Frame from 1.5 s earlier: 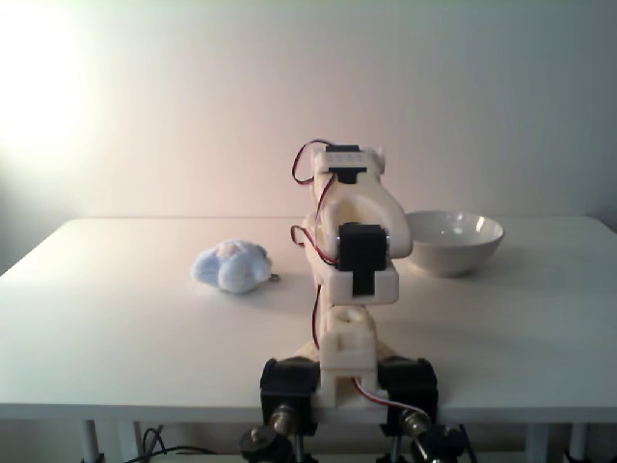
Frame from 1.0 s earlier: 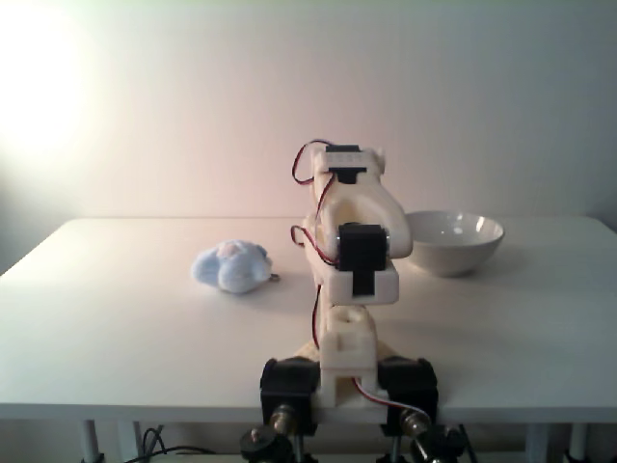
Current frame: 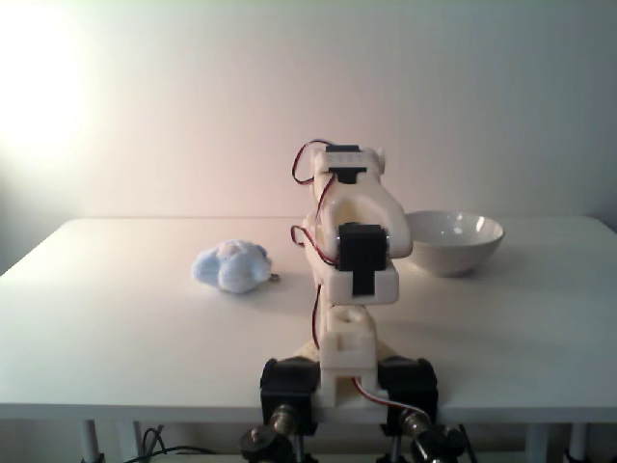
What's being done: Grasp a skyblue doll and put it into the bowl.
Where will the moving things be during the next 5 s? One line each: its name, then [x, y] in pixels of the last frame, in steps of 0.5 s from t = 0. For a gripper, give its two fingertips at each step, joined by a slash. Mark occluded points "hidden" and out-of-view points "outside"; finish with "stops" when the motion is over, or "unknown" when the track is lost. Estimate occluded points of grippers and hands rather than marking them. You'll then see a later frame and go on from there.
white robot gripper: [335, 310]/[345, 310] [335, 310]/[345, 310] [335, 310]/[345, 310] [278, 290]/[350, 308] [252, 214]/[359, 245] [257, 162]/[362, 179] [258, 123]/[359, 142] [237, 141]/[334, 168] [210, 176]/[308, 206] [197, 199]/[294, 231] [183, 222]/[281, 255]

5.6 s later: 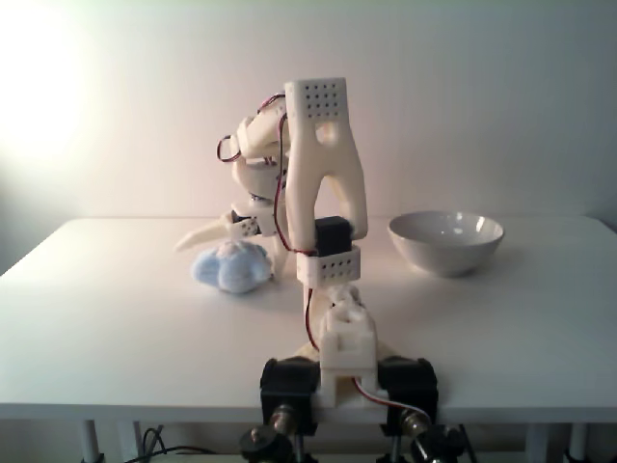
sky-blue plush doll: [232, 266] [240, 265] [248, 263] [250, 250] [271, 200] [326, 151] [402, 139] [429, 159] [454, 186] [443, 222] [441, 233]
white robot gripper: [175, 249]/[277, 282] [204, 279]/[277, 277] [229, 276]/[266, 274] [233, 262]/[268, 260] [256, 207]/[290, 206] [318, 152]/[350, 151] [396, 135]/[426, 137] [425, 154]/[455, 156] [445, 182]/[475, 186] [405, 164]/[478, 193] [386, 151]/[476, 190]

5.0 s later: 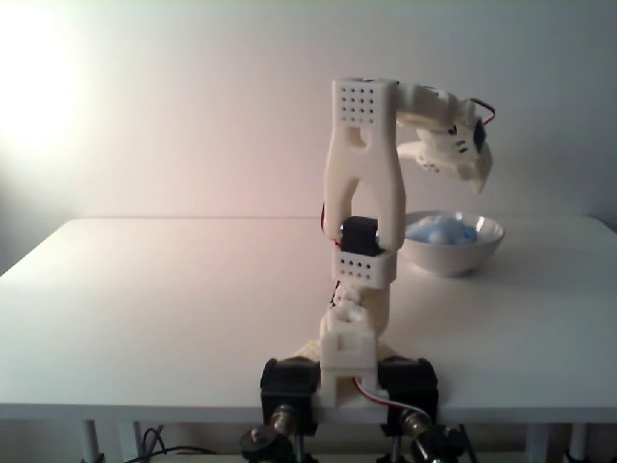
white robot gripper: [388, 154]/[479, 193] [357, 111]/[434, 141] [329, 88]/[365, 92] [334, 114]/[352, 114] [338, 202]/[351, 202] [341, 284]/[351, 284] [342, 306]/[352, 306] [342, 312]/[352, 312] [342, 315]/[352, 315] stops

